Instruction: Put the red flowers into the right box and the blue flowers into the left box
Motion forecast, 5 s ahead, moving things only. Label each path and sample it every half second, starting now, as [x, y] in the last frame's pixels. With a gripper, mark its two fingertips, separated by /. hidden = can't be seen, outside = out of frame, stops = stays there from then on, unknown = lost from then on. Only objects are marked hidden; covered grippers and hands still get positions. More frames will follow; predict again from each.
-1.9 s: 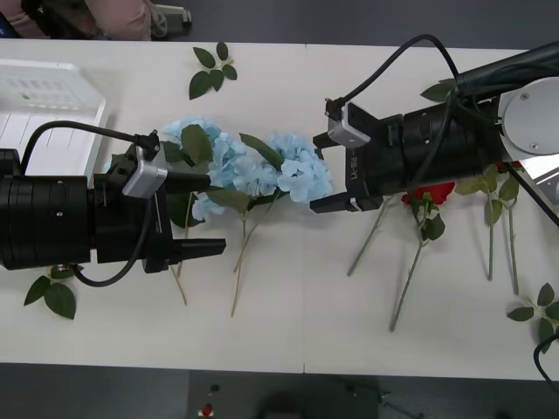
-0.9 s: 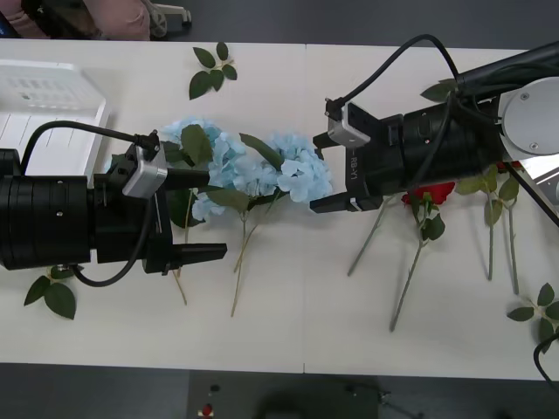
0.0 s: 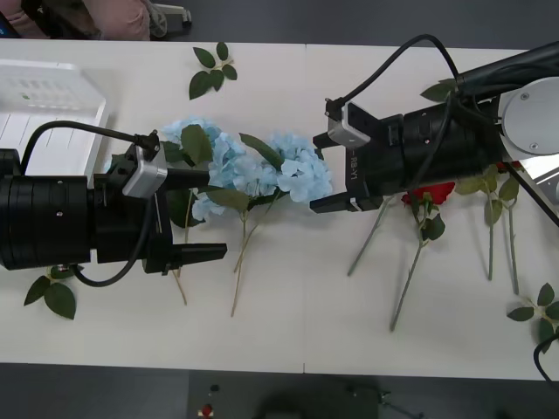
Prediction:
blue hydrangea: [142, 208] [142, 208] [142, 208] [142, 208] [142, 208] [148, 210] [152, 213] [142, 215] [49, 137] [23, 126] [19, 134]
red rose: [478, 183] [478, 183] [478, 183] [478, 183] [478, 183] [478, 183] [478, 183] [471, 183] [466, 182] [471, 182] [478, 183]
red rose: [511, 197] [511, 197] [511, 197] [511, 197] [511, 197] [511, 197] [511, 197] [510, 197] [492, 192] hidden hidden
robot's left gripper: [222, 246]/[208, 183] [222, 246]/[208, 183] [230, 237]/[214, 176] [118, 188]/[87, 190] [147, 186]/[106, 200] [162, 195]/[121, 208] [162, 208]/[125, 209] [145, 214]/[144, 214] [61, 139]/[60, 139] outside [57, 127]/[12, 113]
robot's right gripper: [311, 202]/[314, 145] [311, 202]/[314, 145] [325, 220]/[330, 173] [471, 139]/[514, 160] [533, 164]/outside [550, 171]/outside [506, 190]/outside [481, 183]/[525, 186] [489, 177]/[490, 177] outside outside

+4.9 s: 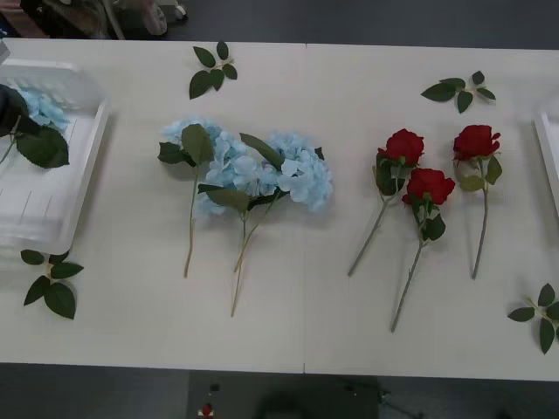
blue hydrangea: [198, 175] [198, 175] [202, 175] [195, 171] [120, 139] [27, 116] [44, 149] stops
blue hydrangea: [238, 212] [238, 212] [241, 213] [245, 214] [247, 214] [247, 214] [247, 214] [247, 214] [252, 212] [249, 202] [162, 155]
blue hydrangea: [286, 183] [286, 183] [286, 183] [290, 183] [293, 183] [293, 183] [293, 183] [293, 183] [294, 182] [289, 175] [207, 134]
red rose: [478, 183] [478, 183] [478, 183] [477, 184] [477, 186] [484, 186] [512, 161] hidden hidden hidden hidden
robot's left gripper: [35, 130]/outside [153, 152]/[113, 145] [208, 197]/[171, 181] [214, 181]/[202, 176] [125, 138]/[125, 137] outside [54, 172]/[10, 148] [187, 176]/[146, 170] [271, 233]/[228, 218] [275, 222]/[254, 215] [187, 169]/[186, 169]
robot's right gripper: outside outside outside [497, 161]/[540, 161] [476, 186]/[516, 187] [485, 182]/[504, 183] [494, 182]/[494, 183] outside outside outside [519, 165]/[552, 175]

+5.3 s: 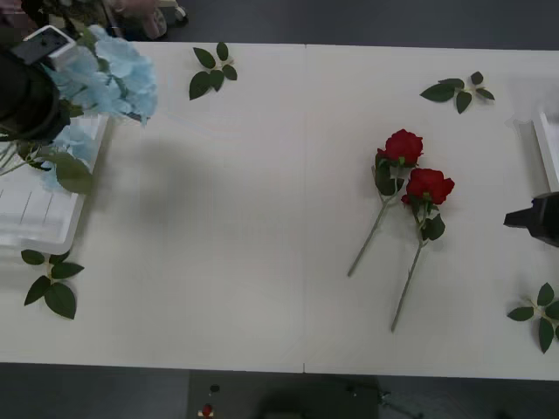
blue hydrangea: [45, 103] [171, 97] [215, 148] [214, 150] [214, 154] [179, 132] [66, 96] hidden hidden hidden [9, 175]
blue hydrangea: [98, 89] [214, 72] [263, 142] [263, 142] [263, 142] [266, 139] stops
red rose: [390, 187] [390, 187] [390, 187] [390, 187] [390, 187] [390, 187] [390, 187] [389, 186] [387, 182] [385, 178] [385, 176]
red rose: [422, 230] [422, 230] [422, 233] [430, 216] [442, 204] [552, 173] hidden hidden hidden hidden hidden
robot's left gripper: [51, 123]/[50, 123] [167, 110]/[167, 109] [212, 140]/[186, 128] [215, 156]/[178, 134] [237, 185]/[216, 170] [211, 137]/[211, 137] outside outside [7, 182]/outside [159, 150]/[120, 119] [239, 160]/[205, 132]
robot's right gripper: [511, 220]/[545, 234] [433, 226]/[465, 236] [425, 242]/[455, 250] [435, 225]/[436, 225] [452, 211]/[453, 211] outside outside outside [459, 157]/[487, 170] [366, 194]/[394, 206] [353, 179]/[380, 191]

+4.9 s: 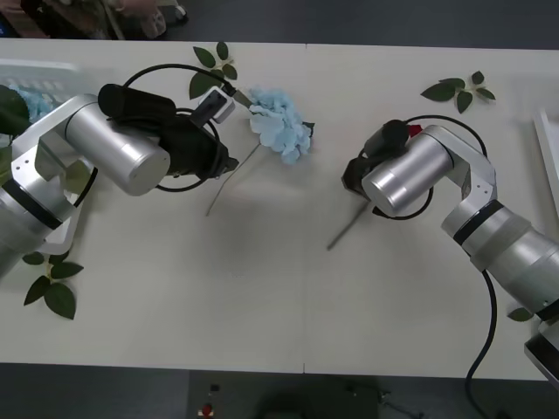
blue hydrangea: [266, 138] [266, 138] [266, 138] [249, 116] [159, 104] [26, 132] [9, 174] [13, 184] [16, 192] stops
red rose: [383, 175] [390, 176] [393, 161] hidden hidden hidden [556, 144] hidden hidden hidden hidden
robot's left gripper: [234, 162]/[200, 132] [264, 160]/[233, 131] [269, 177]/[249, 153] [259, 161]/[259, 161] [142, 96]/[142, 96] outside outside outside [152, 128]/[112, 86] [195, 157]/[166, 121] [219, 171]/[192, 126]
robot's right gripper: [351, 180]/[377, 192] [373, 178]/[395, 189] [390, 170]/[390, 170] [494, 136]/[495, 136] outside outside outside [454, 149]/[471, 130] [383, 192]/[385, 163] [350, 210]/[350, 179] [349, 217]/[350, 168]

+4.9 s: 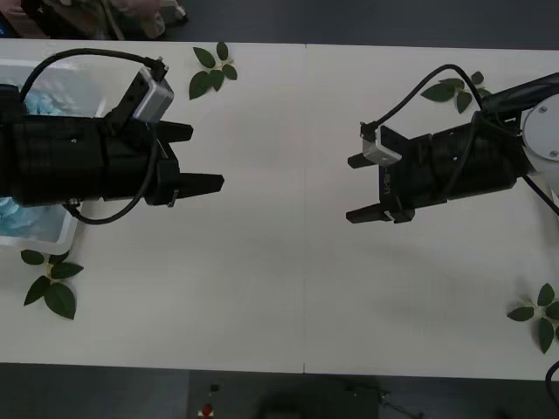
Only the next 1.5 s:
robot's left gripper: [218, 179]/[192, 135] [231, 166]/[203, 122] stops
robot's right gripper: [347, 213]/[349, 166] [359, 210]/[359, 161] stops

